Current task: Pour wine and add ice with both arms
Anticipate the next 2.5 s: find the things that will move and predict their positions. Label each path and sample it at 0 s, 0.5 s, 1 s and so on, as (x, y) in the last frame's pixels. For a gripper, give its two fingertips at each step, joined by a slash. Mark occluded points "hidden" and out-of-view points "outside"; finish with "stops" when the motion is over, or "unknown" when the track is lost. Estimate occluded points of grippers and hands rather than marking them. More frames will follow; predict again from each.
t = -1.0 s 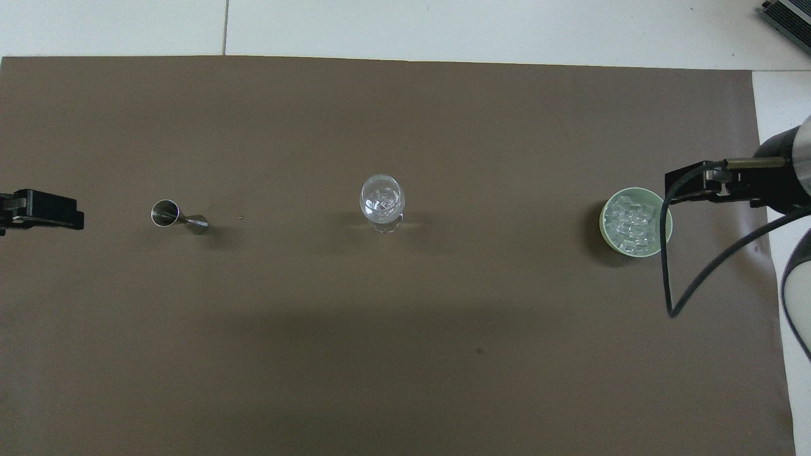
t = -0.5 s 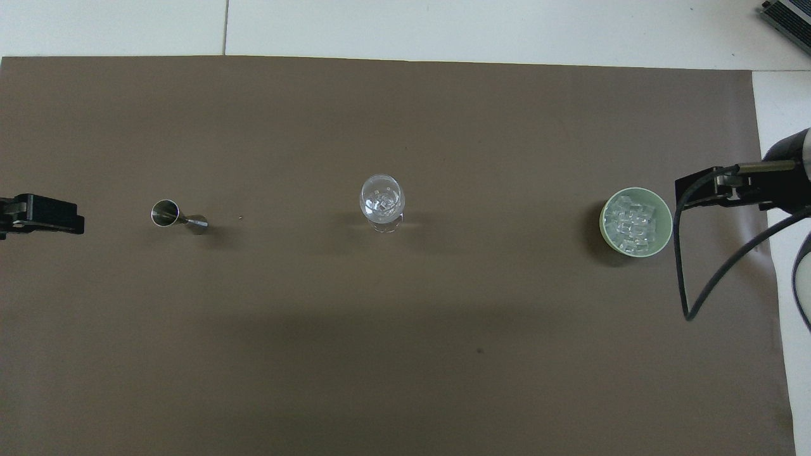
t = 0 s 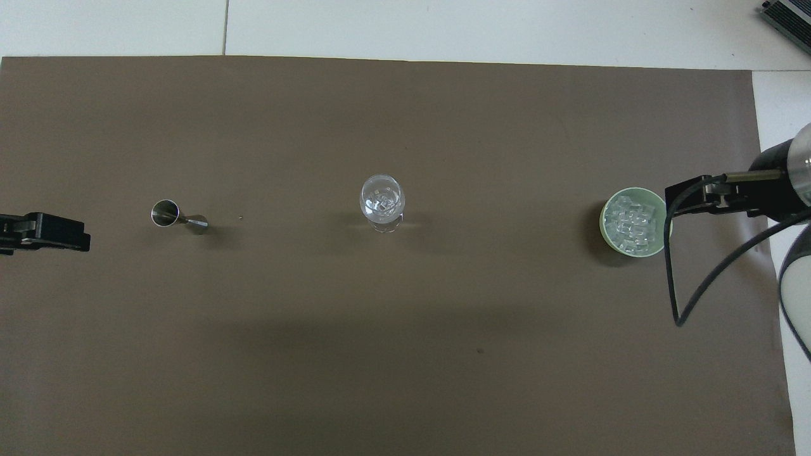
robot's right gripper: (750, 209)/(673, 209) (750, 206)/(673, 206) (781, 205)/(701, 201) (810, 213)/(728, 209) (806, 216)/(725, 211) (799, 215)/(718, 212)

